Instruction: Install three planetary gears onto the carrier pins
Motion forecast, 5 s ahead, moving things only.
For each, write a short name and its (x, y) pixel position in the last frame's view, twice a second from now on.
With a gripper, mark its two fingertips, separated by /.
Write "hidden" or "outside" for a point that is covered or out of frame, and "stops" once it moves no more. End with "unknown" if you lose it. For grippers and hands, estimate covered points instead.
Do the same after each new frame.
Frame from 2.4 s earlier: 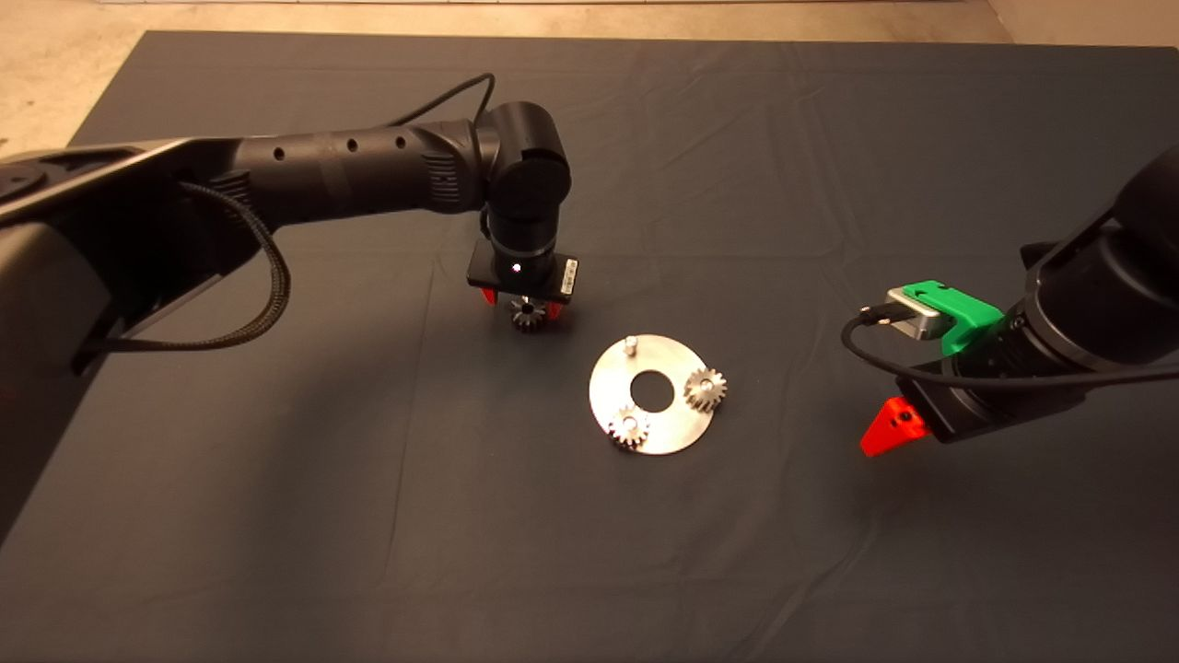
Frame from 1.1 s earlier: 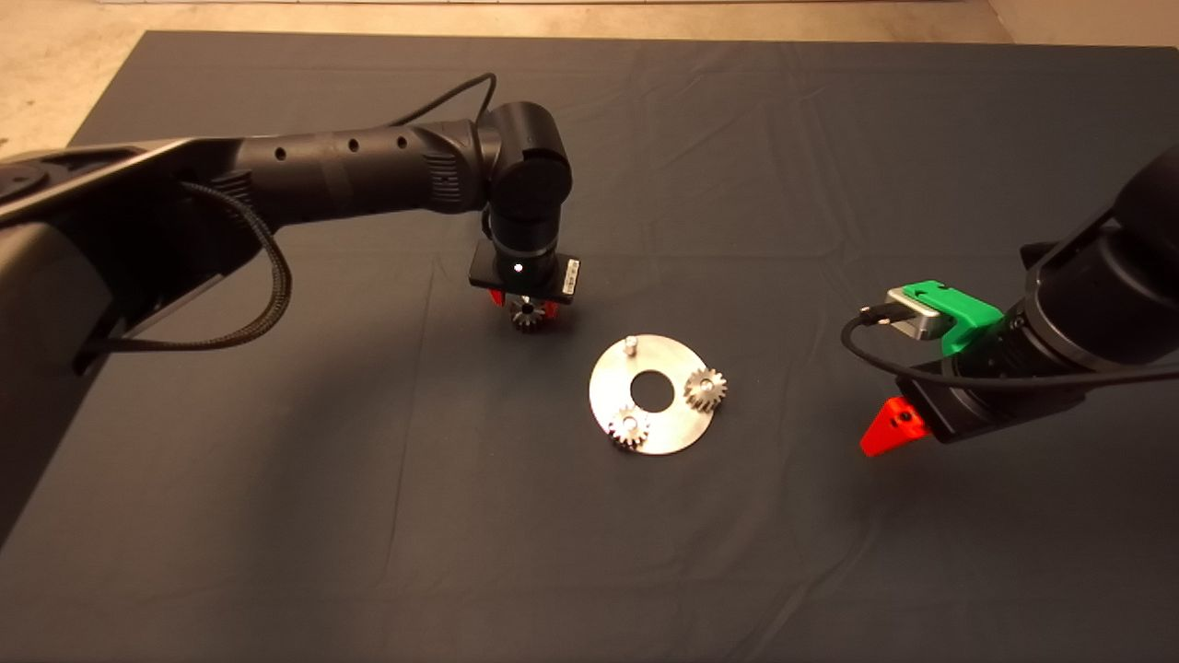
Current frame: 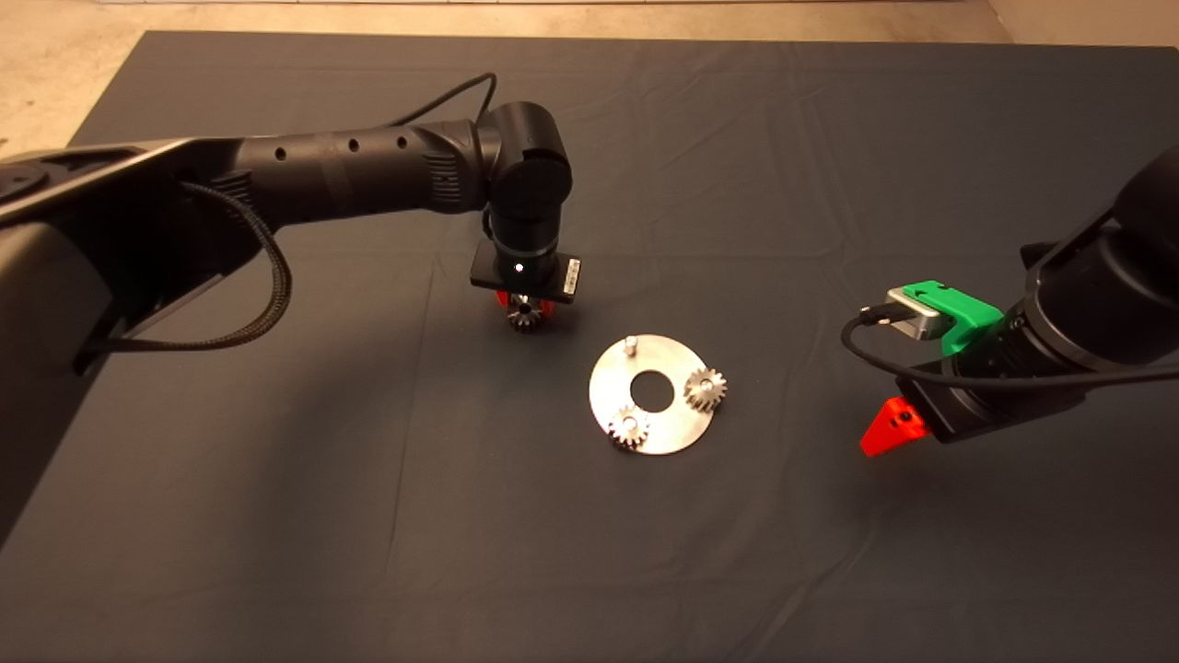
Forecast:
small silver gear: (523, 311) (523, 311) (523, 311) (523, 311) (526, 311) (532, 311) (538, 311) (556, 319) (567, 315) (576, 320) (584, 326)
robot's left gripper: (518, 307)/(544, 311) (518, 308)/(544, 311) (519, 308)/(543, 311) (521, 308)/(541, 311) (521, 309)/(541, 311) (523, 307)/(543, 310) (528, 304)/(549, 306) (557, 316)/(578, 318) (563, 312)/(584, 314) (570, 312)/(591, 315) (581, 320)/(602, 324)

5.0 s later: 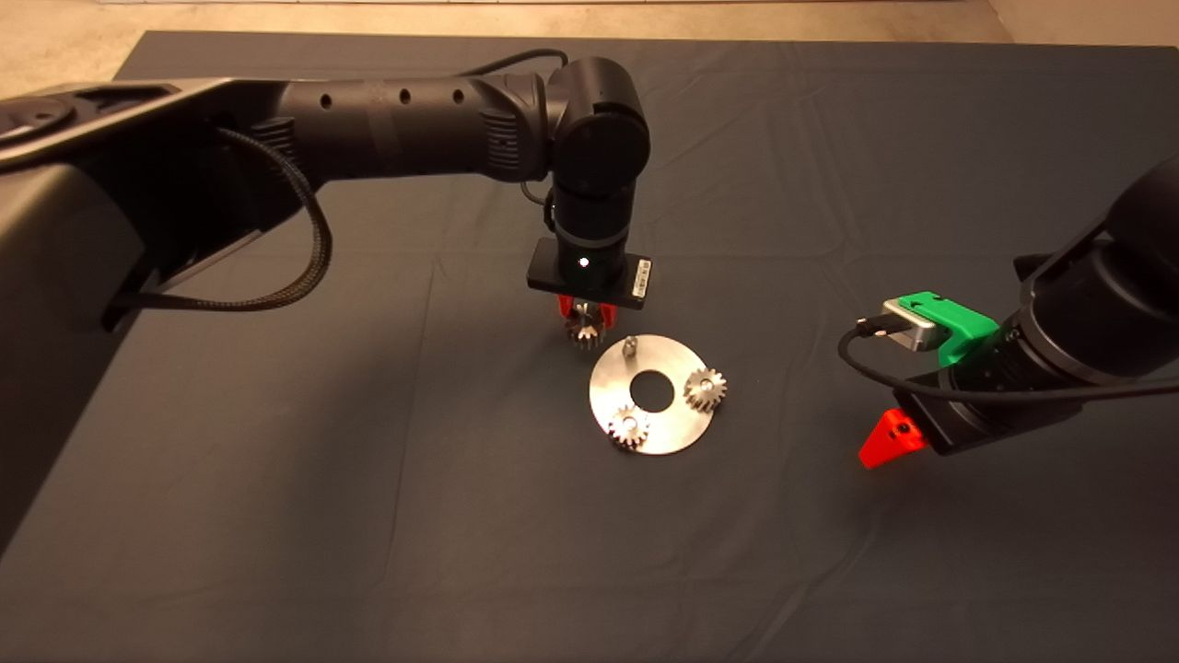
small silver gear: (584, 326) (586, 328) (592, 329) (602, 321) (612, 331) (619, 337) (630, 373) (613, 332) (609, 342) (606, 352) (604, 361)
robot's left gripper: (581, 320)/(602, 324) (582, 322)/(604, 325) (588, 324)/(609, 328) (599, 316)/(621, 321) (606, 322)/(628, 327) (615, 326)/(638, 331) (630, 368)/(654, 377) (604, 318)/(626, 321) (595, 306)/(618, 309) (595, 322)/(617, 325) (595, 356)/(617, 358)

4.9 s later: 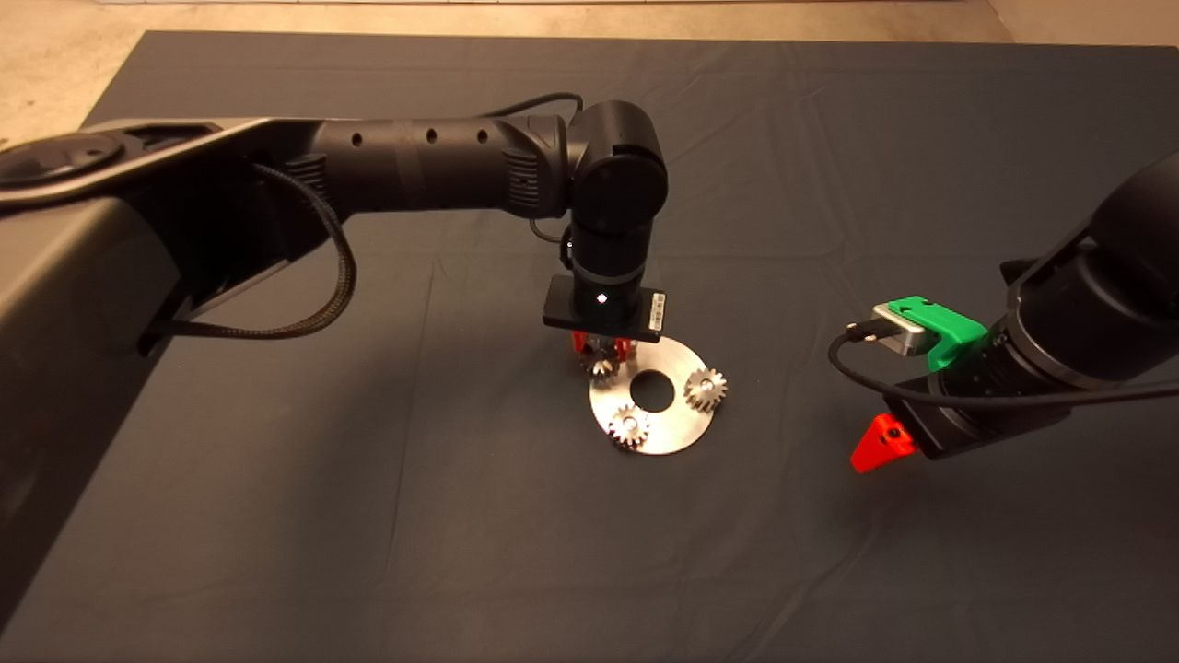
small silver gear: (602, 361) (613, 361) (624, 361) (629, 351) (631, 334) (632, 323) (620, 316) (608, 304) (606, 298) (610, 326) (615, 331)
robot's left gripper: (595, 355)/(617, 357) (617, 354)/(638, 355) (625, 350)/(647, 352) (624, 347)/(646, 349) (623, 330)/(645, 333) (629, 312)/(651, 316) (632, 327)/(655, 331) (604, 299)/(626, 304) (603, 292)/(626, 297) (605, 318)/(627, 323) (610, 323)/(632, 327)

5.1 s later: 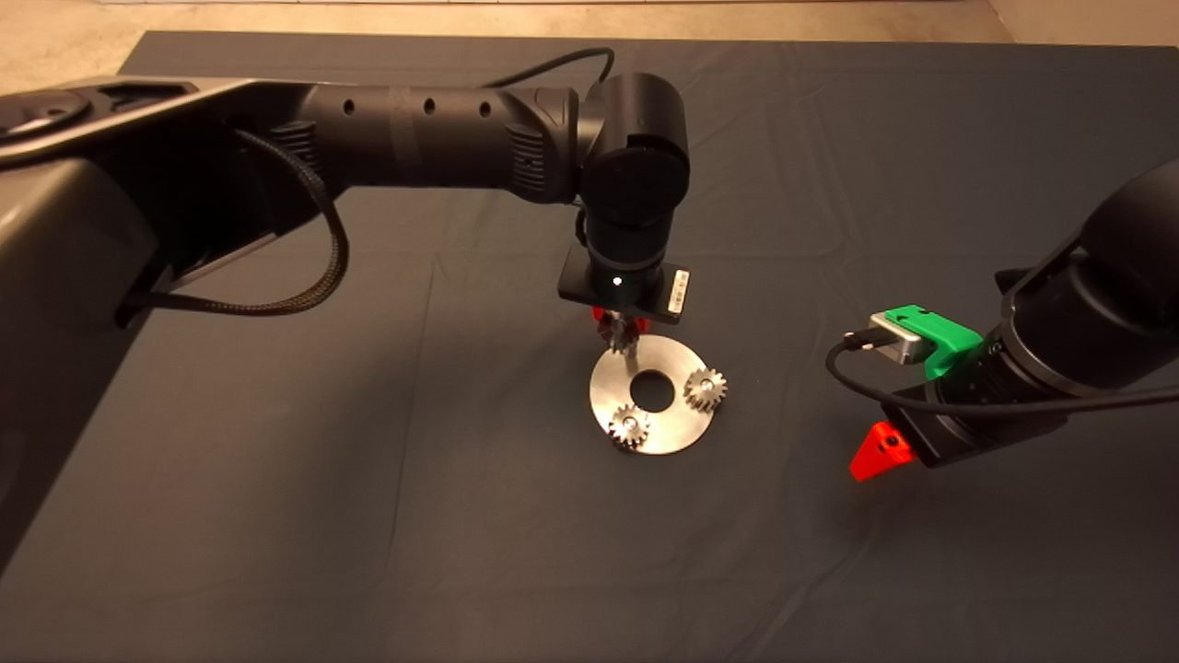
small silver gear: (617, 331) (633, 342) (633, 348) (632, 352) (636, 344) (637, 336) (637, 334) (634, 336) stops
robot's left gripper: (616, 323)/(638, 327) (629, 331)/(652, 335) (628, 346)/(650, 349) (628, 343)/(650, 347) (632, 333)/(653, 336) (634, 327)/(656, 331) (634, 324)/(656, 328) (631, 325)/(652, 330) stops

